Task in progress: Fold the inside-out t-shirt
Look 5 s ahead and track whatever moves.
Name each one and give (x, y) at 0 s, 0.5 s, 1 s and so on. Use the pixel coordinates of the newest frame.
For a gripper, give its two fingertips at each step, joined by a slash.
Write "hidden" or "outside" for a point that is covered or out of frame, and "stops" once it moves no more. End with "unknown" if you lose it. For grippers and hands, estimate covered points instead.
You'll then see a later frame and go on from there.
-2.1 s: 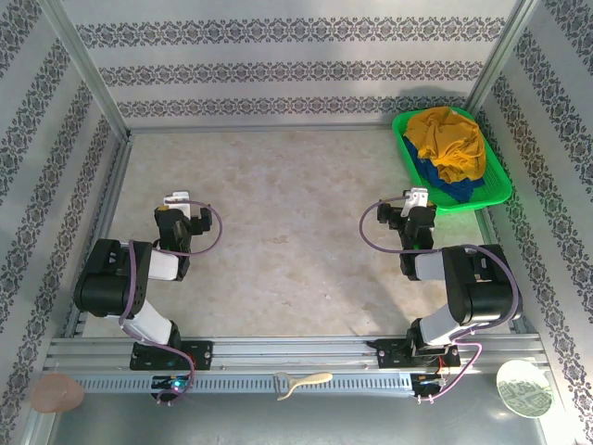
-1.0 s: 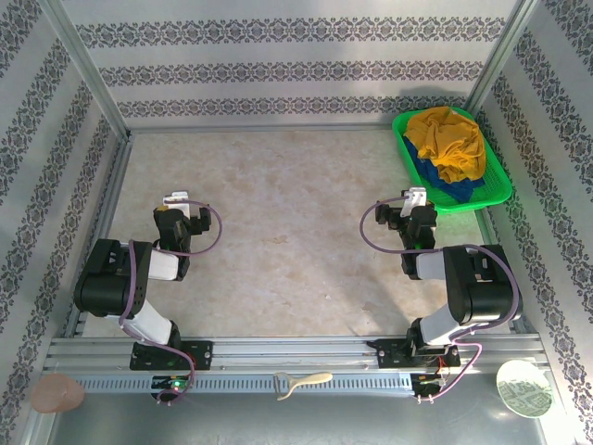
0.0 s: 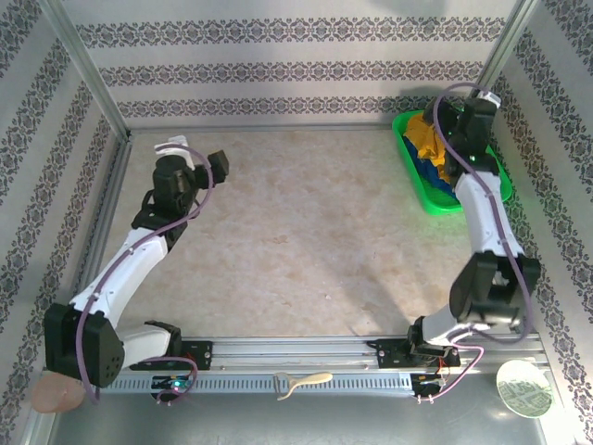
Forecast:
orange t-shirt: (448, 143) (448, 144) (445, 144) (369, 126) (324, 171) (339, 176) (339, 176) (338, 177) (326, 185) (282, 199) (280, 207)
robot's left gripper: (184, 160)/(218, 154) (246, 184)/(278, 186) (248, 185)/(279, 186) (251, 166)/(283, 164) (256, 167)/(284, 163) (270, 190)/(297, 186) (315, 227)/(341, 227) (338, 208)/(345, 207) (301, 155)/(301, 155) (299, 134)/(299, 134) (305, 144)/(306, 144)
robot's right gripper: (440, 106)/(466, 125) (437, 135)/(459, 152) (436, 135)/(436, 135) (410, 39)/(410, 39) (345, 95)/(345, 95) (338, 130)/(339, 131) (339, 126)/(340, 127) (338, 129)/(338, 130) (338, 133)/(350, 141) (353, 145)/(373, 147) (299, 174)/(316, 170)

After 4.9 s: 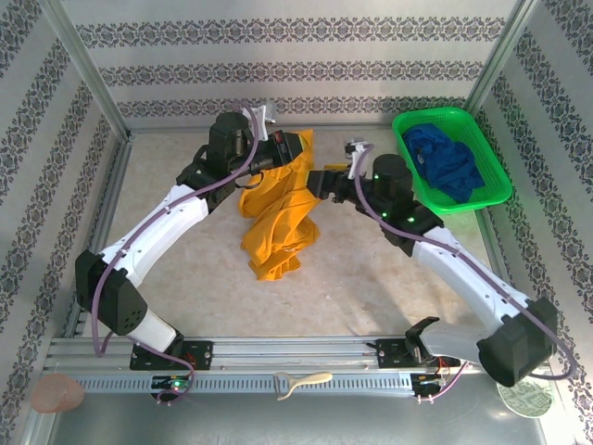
orange t-shirt: (280, 207) (281, 207) (341, 208) (335, 215) (321, 158) (307, 100) (306, 146) (306, 164) (306, 182) (307, 200) (307, 200)
robot's left gripper: (304, 142)/(304, 142) (309, 141)/(311, 140) (266, 184)/(288, 176) (277, 209)/(301, 204) (300, 196)/(304, 195) (218, 41)/(218, 41) (217, 107)/(217, 107) (241, 117)/(241, 117) (239, 113)/(266, 105) (224, 198)/(252, 188) (226, 214)/(251, 201)
robot's right gripper: (307, 172)/(324, 169) (300, 157)/(300, 157) (396, 151)/(397, 151) (392, 183)/(393, 183) (395, 176)/(395, 176) (433, 83)/(433, 84) (444, 87)/(444, 87) (395, 99)/(395, 100) (371, 130)/(387, 139) (337, 274)/(350, 274) (336, 284)/(346, 284)

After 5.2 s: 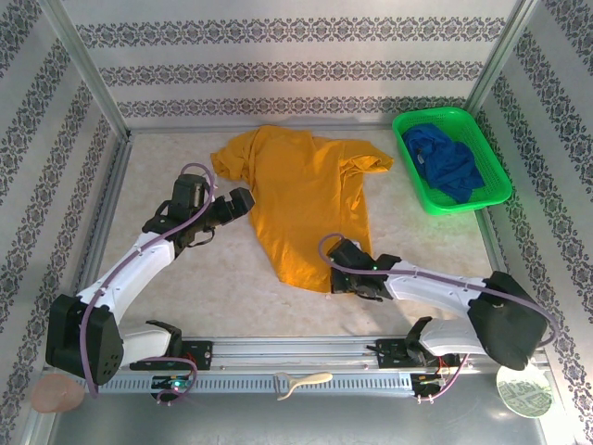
orange t-shirt: (307, 200) (308, 192) (314, 192) (316, 180) (314, 189) (312, 217) (312, 224) (314, 217) (320, 173) (326, 129) (297, 159)
robot's left gripper: (226, 213)/(251, 200) (239, 226)/(264, 215) (270, 247)/(292, 241) (289, 208)/(289, 208) (264, 163)/(276, 162) (256, 224)/(276, 219) (256, 261)/(275, 260) (263, 265)/(263, 265) (211, 69)/(211, 69) (191, 37)/(191, 37) (186, 16)/(186, 16)
robot's right gripper: (339, 279)/(339, 279) (383, 203)/(384, 203) (405, 204)/(405, 204) (404, 198)/(404, 198) (405, 181)/(406, 181) (400, 198)/(400, 198) (400, 204)/(400, 204) (401, 207)/(401, 207) (445, 110)/(445, 110) (495, 61)/(495, 62) (461, 33)/(461, 34)

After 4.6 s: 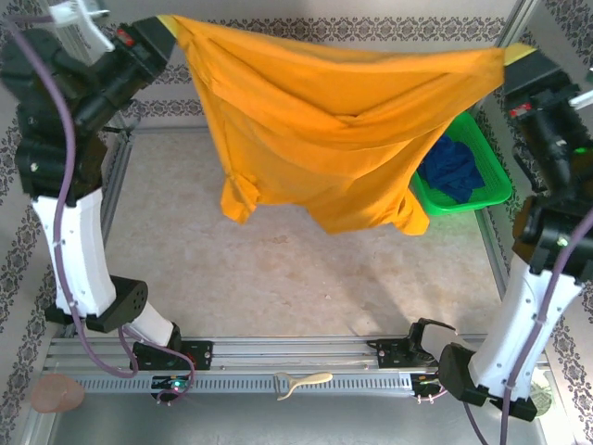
orange t-shirt: (327, 121) (289, 169) (231, 138) (255, 171) (280, 204) (290, 217) stops
robot's left gripper: (172, 22)/(172, 22) (201, 36)/(201, 36) (171, 17)/(171, 17) (215, 19)/(215, 19) (343, 214)/(343, 214) (291, 164)/(304, 155) (199, 164)/(212, 147) (196, 167)/(208, 149) (198, 170)/(209, 152) (198, 172)/(211, 154) (217, 179)/(233, 165)
robot's right gripper: (513, 47)/(513, 48) (432, 37)/(432, 38) outside (369, 128)/(371, 129) (400, 171)/(409, 180) (369, 192)/(381, 198) (257, 225)/(277, 220) (250, 227)/(266, 222) (249, 226)/(265, 221) (264, 208)/(264, 208) (343, 190)/(343, 190)

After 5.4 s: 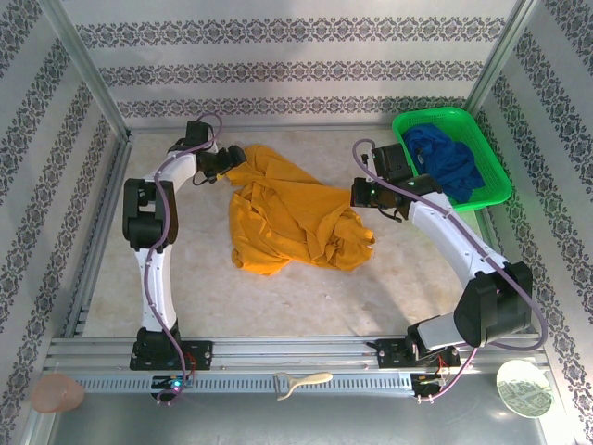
orange t-shirt: (292, 214) (308, 185) (293, 117) (313, 136) (292, 138) (288, 156) (292, 180) (294, 200) (293, 203) (292, 206) (290, 212)
robot's left gripper: (225, 173)/(243, 162) (235, 157)/(235, 157) (158, 20)/(159, 20) (135, 17)/(135, 17) (182, 17)/(182, 17) outside (212, 197)/(212, 197) (203, 216)/(209, 208) (158, 212)/(177, 195) (213, 217)/(229, 196) (223, 192)/(239, 172)
robot's right gripper: (356, 194)/(356, 194) (375, 154)/(375, 154) (455, 73)/(456, 73) (496, 59)/(497, 60) (409, 53)/(409, 53) (436, 8)/(436, 8) (362, 229)/(362, 230) (341, 277)/(346, 278) (350, 232)/(367, 237) (334, 185)/(347, 191) (347, 216)/(358, 227)

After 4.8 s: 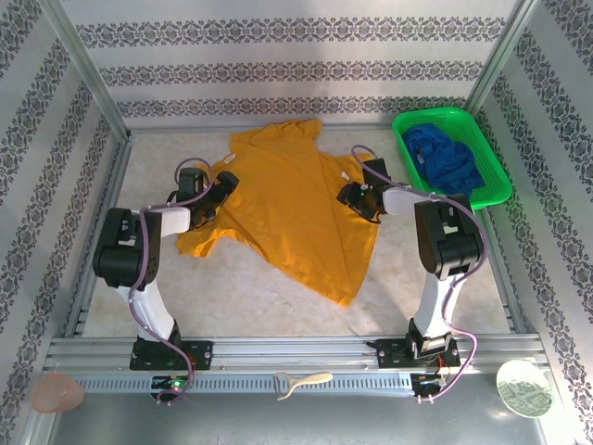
orange t-shirt: (292, 207) (287, 220) (284, 219) (286, 220) (296, 206) (296, 206) (296, 206) (294, 208) (296, 220) (298, 232) (299, 233)
robot's left gripper: (220, 203)/(235, 182) (235, 164)/(251, 146) (238, 148)/(255, 131) (250, 177)/(266, 161) (248, 169)/(264, 152) (250, 166)/(272, 154) (267, 192)/(292, 185) (264, 187)/(288, 178) (262, 188)/(285, 179) (263, 208)/(290, 208) (247, 239)/(275, 237)
robot's right gripper: (342, 200)/(354, 209) (308, 255)/(319, 266) (324, 180)/(335, 190) (334, 180)/(344, 188) (334, 148)/(341, 157) (345, 178)/(357, 190) (379, 216)/(393, 228) (385, 235)/(385, 236) (397, 284)/(399, 286) (386, 224)/(399, 233) (334, 188)/(342, 194)

